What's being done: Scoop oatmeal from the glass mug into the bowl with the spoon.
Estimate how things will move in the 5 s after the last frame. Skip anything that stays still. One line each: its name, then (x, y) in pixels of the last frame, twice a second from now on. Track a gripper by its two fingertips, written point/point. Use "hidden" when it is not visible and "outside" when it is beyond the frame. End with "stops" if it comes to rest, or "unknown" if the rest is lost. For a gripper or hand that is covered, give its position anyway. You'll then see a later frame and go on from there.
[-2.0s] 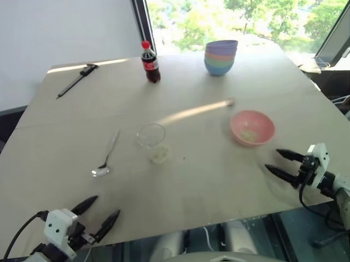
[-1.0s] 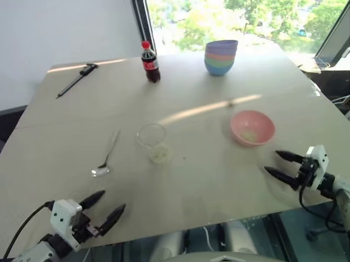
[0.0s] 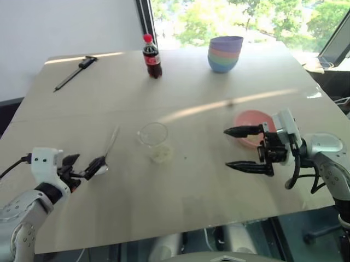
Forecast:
metal spoon: (107, 156) (107, 156) (101, 153) (83, 122) (103, 87) (165, 89) (180, 102) (184, 102) (184, 90) (194, 78) (210, 72)
left gripper: (80, 154)/(104, 157) (94, 155)/(113, 158) (100, 157)/(102, 158) (85, 128)/(87, 129) (103, 95)/(106, 97) (162, 97)/(164, 100) (174, 108)/(177, 111) (176, 108)/(180, 113) (171, 95)/(180, 108) (140, 77)/(154, 91) (103, 103)/(118, 110)
right gripper: (225, 164)/(224, 132) (226, 164)/(225, 133) (225, 163)/(225, 132) (224, 158)/(224, 128) (221, 134)/(225, 109) (210, 97)/(217, 82) (184, 76)/(191, 71) (187, 71)/(192, 69) (194, 55)/(198, 54) (213, 43)/(215, 41) (232, 40)/(235, 39)

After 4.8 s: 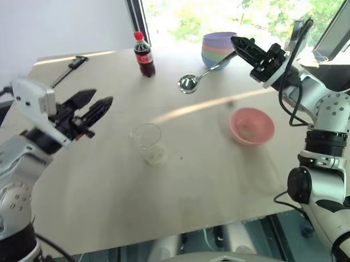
metal spoon: (208, 71) (214, 72) (220, 71) (223, 71) (222, 73) (196, 68) (186, 76) (177, 91) (172, 109) (176, 107) (188, 100)
glass mug: (154, 144) (154, 144) (154, 144) (152, 144) (150, 145) (161, 126) (164, 120) (165, 120) (166, 120) (168, 119) (173, 118)
left gripper: (96, 90)/(113, 97) (113, 122)/(126, 130) (128, 132)/(137, 141) (137, 129)/(142, 135) (142, 128)/(145, 130) (152, 106)/(154, 109) (154, 100)/(156, 103) (156, 99)/(158, 102) (159, 98)/(161, 101) (160, 97)/(162, 100) (163, 97)/(165, 100)
right gripper: (231, 38)/(234, 37) (234, 43)/(237, 42) (239, 42)/(242, 42) (242, 43)/(245, 42) (241, 45)/(244, 44) (206, 36)/(209, 35) (189, 44)/(192, 42) (174, 67)/(176, 64) (165, 90)/(167, 86) (176, 85)/(179, 82) (196, 75)/(199, 74)

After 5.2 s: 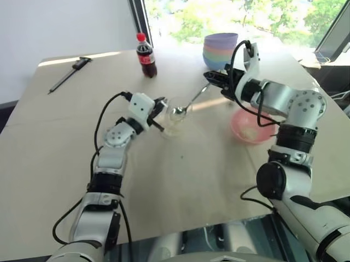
metal spoon: (194, 99) (200, 90) (207, 81) (225, 83) (247, 91) (269, 99) (269, 96) (260, 82) (208, 78) (196, 93) (182, 115)
glass mug: (176, 117) (178, 116) (180, 114) (181, 114) (181, 114) (181, 114) (182, 114) (183, 113) (183, 114) (180, 115) (177, 116)
left gripper: (165, 98)/(167, 100) (167, 96)/(169, 99) (169, 95)/(171, 97) (170, 94)/(172, 97) (170, 94)/(173, 97) (171, 94)/(173, 97) (172, 94)/(174, 97) (173, 94)/(175, 97) (170, 97)/(172, 99) (166, 99)/(168, 102) (162, 100)/(165, 103)
right gripper: (203, 74)/(206, 73) (214, 67)/(217, 65) (225, 59)/(227, 57) (245, 63)/(247, 61) (267, 72)/(270, 70) (290, 81)/(292, 79) (284, 75)/(286, 72) (269, 57)/(272, 55) (223, 46)/(225, 44) (204, 63)/(207, 61) (206, 42)/(213, 39)

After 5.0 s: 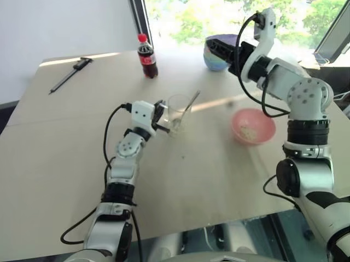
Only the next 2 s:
left gripper: (162, 100)/(165, 103) (157, 106)/(165, 112) (151, 113)/(161, 118) (143, 133)/(154, 138) (139, 161)/(149, 166)
right gripper: (206, 42)/(213, 39) (212, 38)/(219, 36) (221, 53)/(230, 51) (234, 103)/(245, 97) (234, 170)/(243, 155)

